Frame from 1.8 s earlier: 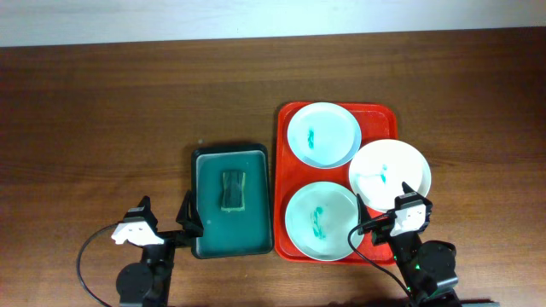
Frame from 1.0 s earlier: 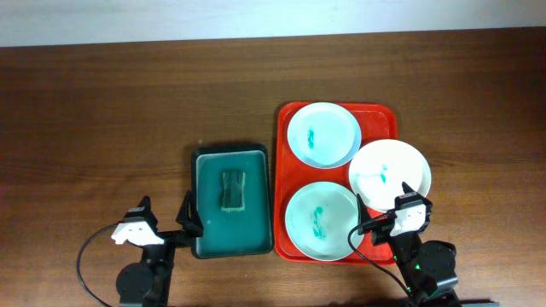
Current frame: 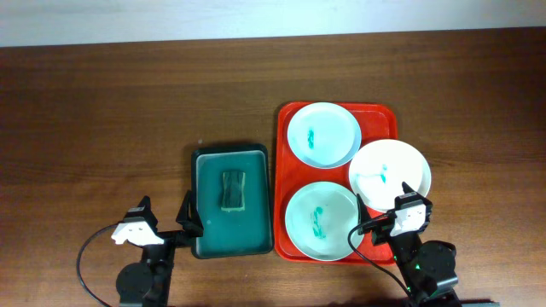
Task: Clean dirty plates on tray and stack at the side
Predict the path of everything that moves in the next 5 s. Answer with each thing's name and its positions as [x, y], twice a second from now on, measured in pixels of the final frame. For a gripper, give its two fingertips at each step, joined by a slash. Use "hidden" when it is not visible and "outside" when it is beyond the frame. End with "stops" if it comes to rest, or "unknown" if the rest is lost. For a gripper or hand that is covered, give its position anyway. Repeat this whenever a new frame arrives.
green and yellow sponge: [233, 190] [233, 190] [233, 190] [233, 190] [233, 191] [235, 190] [233, 194] [233, 194] [230, 200] [231, 184] [266, 171]
robot's left gripper: [148, 198]/[188, 193] [148, 198]/[188, 193] [148, 198]/[188, 193] [142, 198]/[182, 190] [142, 164]/[190, 153] [182, 181]/[219, 173] [234, 203]/[237, 203] [224, 176]/[242, 176] [208, 187]/[245, 188] [230, 188]/[230, 188] [246, 171]/[246, 171]
robot's right gripper: [359, 196]/[401, 185] [359, 196]/[401, 185] [359, 196]/[401, 185] [355, 196]/[396, 182] [348, 169]/[390, 151] [349, 226]/[375, 231] [353, 226]/[373, 231] [353, 227]/[372, 231] [354, 231]/[374, 235] [360, 226]/[379, 231] [353, 221]/[353, 221]

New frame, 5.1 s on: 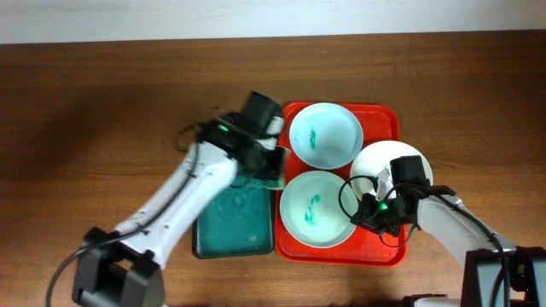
pale green plate: [319, 209] [319, 211] [320, 212] [318, 214] [318, 213] [319, 212] [318, 212] [317, 214] [315, 217] [282, 197] [246, 174]
green and yellow sponge: [275, 169] [314, 207] [322, 209] [315, 216] [319, 214] [318, 204] [291, 192] [266, 198] [242, 203] [232, 206] [232, 206]
robot's left gripper: [269, 167]/[269, 167] [319, 205]/[319, 205] [309, 191]/[309, 191] [318, 223]/[318, 223] [301, 190]/[301, 190] [321, 221]/[321, 221] [290, 188]/[290, 188] [225, 197]/[225, 197] [169, 187]/[211, 173] [135, 193]/[178, 173] [135, 193]/[178, 173]
robot's right gripper: [352, 221]/[352, 221] [352, 223]/[352, 223] [351, 225]/[351, 225] [351, 227]/[352, 228] [351, 227]/[351, 227] [351, 228]/[351, 228] [351, 228]/[351, 229] [351, 229]/[351, 229] [350, 224]/[350, 224] [335, 195]/[335, 196] [292, 161]/[293, 161]

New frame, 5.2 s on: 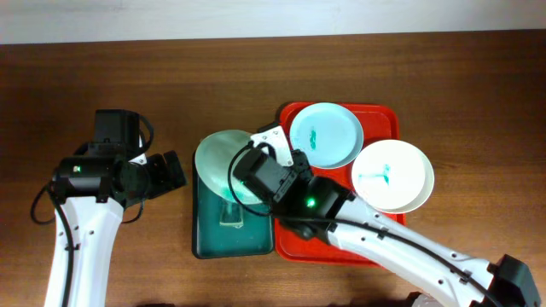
pale green plate: [237, 167] [239, 164] [240, 162] [241, 158] [241, 157] [241, 157] [298, 163] [392, 173] [467, 182] stops
white plate: [392, 177] [392, 177] [392, 177] [392, 177] [392, 177] [392, 177] [392, 177] [392, 177] [392, 177] [392, 177] [378, 181]
robot's right gripper: [278, 158]/[279, 158] [278, 158]/[278, 157] [278, 157]/[279, 157] [278, 152]/[278, 152] [278, 151]/[278, 150] [278, 150]/[278, 150] [287, 160]/[288, 160] [502, 171]/[502, 171] [474, 206]/[486, 225] [420, 157]/[435, 161] [415, 187]/[415, 187]

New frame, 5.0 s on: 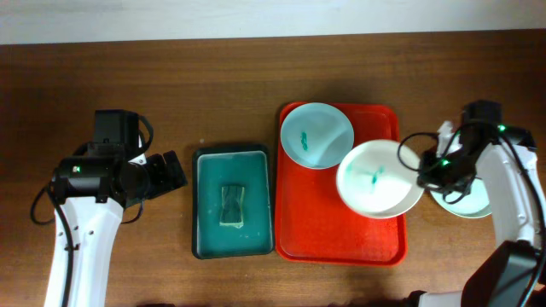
white plate: [381, 179] [339, 204] [328, 211] stops
green and yellow sponge: [232, 206] [232, 206] [232, 207] [231, 209] [231, 211] [230, 214] [237, 201] [239, 208] [246, 185] [295, 185] [312, 198]
robot's left gripper: [135, 193]/[178, 173] [134, 200]/[178, 180] [215, 187]/[233, 187] [233, 215]/[233, 215] [235, 194]/[235, 194] [222, 213]/[235, 214] [232, 193]/[242, 194] [247, 193]/[247, 193] [253, 164]/[253, 164] [290, 165]/[290, 165] [327, 204]/[327, 204]
robot's right gripper: [420, 183]/[421, 183] [359, 212]/[368, 215] [372, 178]/[385, 179] [372, 181]/[384, 183] [372, 182]/[385, 183] [373, 188]/[385, 189] [371, 200]/[384, 202] [371, 204]/[383, 205] [360, 205]/[371, 207] [363, 217]/[363, 218] [363, 218]/[364, 218]

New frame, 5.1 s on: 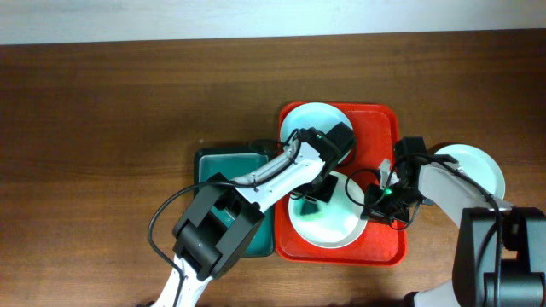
white plate: [328, 210] [332, 204] [331, 205] [331, 204] [329, 208] [329, 207] [332, 202] [304, 186] [249, 175] [248, 173] [246, 168]
green and yellow sponge: [311, 202] [331, 196] [330, 206] [315, 194] [289, 187] [249, 166] [237, 194] [237, 194] hidden [237, 194] hidden
robot's left gripper: [308, 197]/[308, 197] [336, 191]/[336, 191] [311, 199]/[311, 199] [350, 195]/[350, 195] [301, 191]/[301, 191] [240, 155]/[240, 155] [215, 169]/[240, 167] [154, 162]/[202, 149] stops
robot's right gripper: [363, 218]/[364, 218] [364, 220]/[365, 220] [364, 220]/[364, 220] [364, 219]/[365, 219] [364, 219]/[364, 219] [364, 219]/[365, 219] [365, 213]/[365, 213] [322, 183]/[322, 183] [291, 167]/[292, 167] [286, 163]/[286, 163] [285, 157]/[285, 157]

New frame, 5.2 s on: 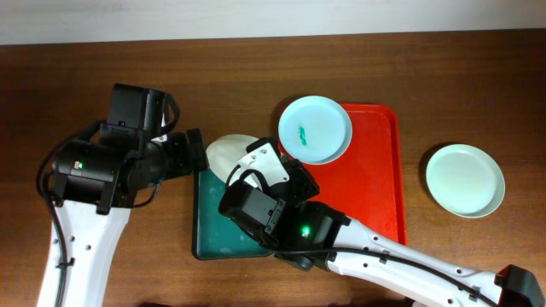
white plate: [246, 165] [244, 163] [244, 163] [243, 162] [265, 151] [321, 130] [420, 158] [468, 181] stops
light blue plate: [315, 130] [315, 130] [315, 130] [315, 130] [315, 130] [315, 130] [315, 130] [315, 130] [319, 148] [326, 177] [332, 201]
robot's right gripper: [285, 157]/[286, 157] [281, 154]/[281, 154] [276, 154]/[277, 154] [276, 154]/[276, 154] [282, 150]/[282, 150] [301, 162]/[301, 162] [521, 196]/[521, 197] [461, 164]/[472, 179] [340, 138]/[356, 139] [397, 187]/[397, 188] [359, 198]/[379, 203]

